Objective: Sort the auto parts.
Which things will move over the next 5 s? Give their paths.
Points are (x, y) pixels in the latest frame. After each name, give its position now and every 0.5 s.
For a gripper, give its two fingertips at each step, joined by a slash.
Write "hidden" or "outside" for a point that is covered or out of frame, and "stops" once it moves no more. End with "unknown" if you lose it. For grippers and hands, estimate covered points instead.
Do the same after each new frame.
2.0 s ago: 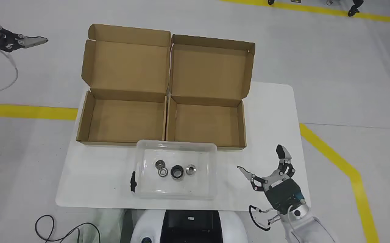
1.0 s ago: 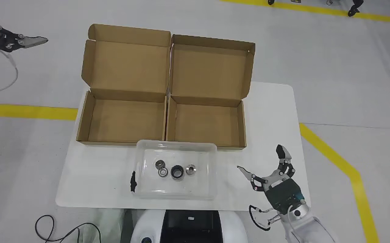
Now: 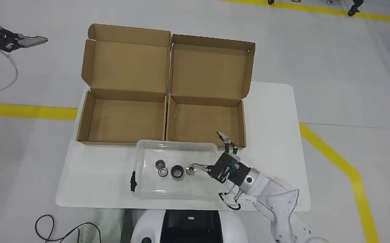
large dark metal sleeve: (177, 172) (177, 172) (177, 172) (177, 172) (177, 172) (177, 172) (177, 172) (171, 166) (163, 149) (156, 118) (155, 101)
robot's right gripper: (192, 166)/(218, 131) (182, 165)/(203, 129) (177, 172)/(193, 133) (167, 179)/(173, 142) (171, 185)/(175, 154) (175, 189)/(178, 157) (175, 183)/(177, 161) (168, 173)/(169, 161) (158, 158)/(162, 145) (151, 129)/(156, 112) (147, 105)/(154, 82)

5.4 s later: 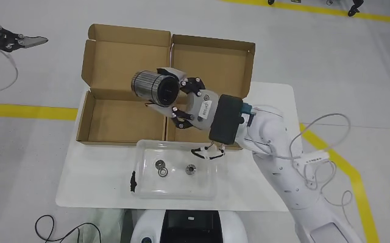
large dark metal sleeve: (155, 87) (163, 97) (172, 107) (179, 115) (183, 118) (186, 122) hidden hidden (186, 122) stops
robot's right gripper: (148, 104)/(156, 79) (152, 111)/(158, 91) (161, 117)/(168, 104) (174, 124)/(181, 114) (183, 124)/(189, 116) (180, 125)/(186, 117) (176, 131)/(191, 109) (168, 146)/(181, 110) (171, 180)/(179, 140) (177, 190)/(186, 154) (182, 187)/(193, 158)

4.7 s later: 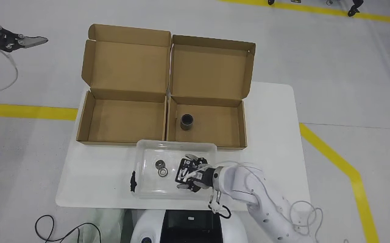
small silver metal sleeve: hidden hidden hidden hidden hidden (161, 151) (160, 106) (158, 107) (156, 107) (170, 111) (188, 116)
robot's right gripper: (179, 190)/(189, 156) (184, 186)/(194, 158) (186, 183)/(195, 160) (188, 173)/(191, 167) (176, 169)/(178, 162) (157, 157)/(160, 149) (157, 114)/(161, 104) (155, 102)/(159, 90) (148, 119)/(152, 105) (171, 111)/(176, 102) (192, 114)/(197, 108)

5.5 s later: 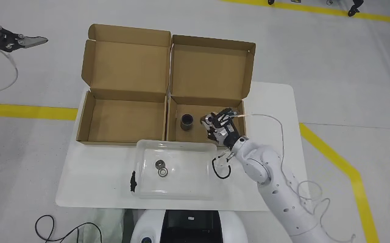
robot's right gripper: (202, 122)/(207, 118) (201, 124)/(206, 121) (199, 122)/(203, 119) (197, 121)/(207, 115) (177, 127)/(187, 114) (156, 165)/(161, 148) (158, 176)/(162, 158) (157, 175)/(161, 157) (157, 169)/(159, 160) (156, 160)/(157, 157) (151, 162)/(153, 159)

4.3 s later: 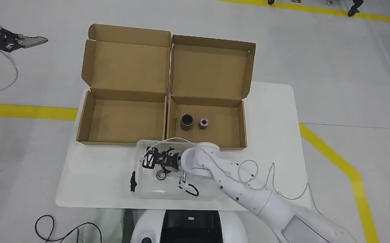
tapered roller bearing: hidden hidden (151, 152) (147, 116) (147, 94) (149, 80) (147, 91) (145, 103) (142, 112) (140, 120) hidden
robot's right gripper: (158, 162)/(158, 159) (152, 161)/(153, 158) (148, 156)/(150, 152) (144, 120)/(146, 115) (151, 93)/(153, 88) (145, 89)/(148, 82) (151, 92)/(154, 85) (143, 112)/(144, 105) (142, 122)/(143, 117) (137, 124)/(138, 121) (135, 126)/(136, 123)

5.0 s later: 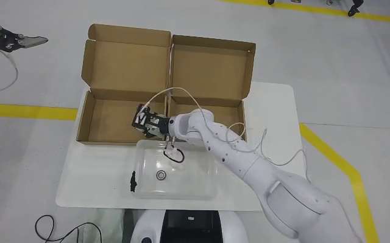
robot's right gripper: (135, 126)/(136, 123) (138, 126)/(140, 121) (133, 125)/(138, 113) (120, 130)/(123, 113) (131, 150)/(134, 130) (155, 178)/(157, 156) (162, 185)/(162, 163) (161, 187)/(161, 165) (161, 186)/(161, 167) (157, 177)/(157, 171) (153, 171)/(153, 165)

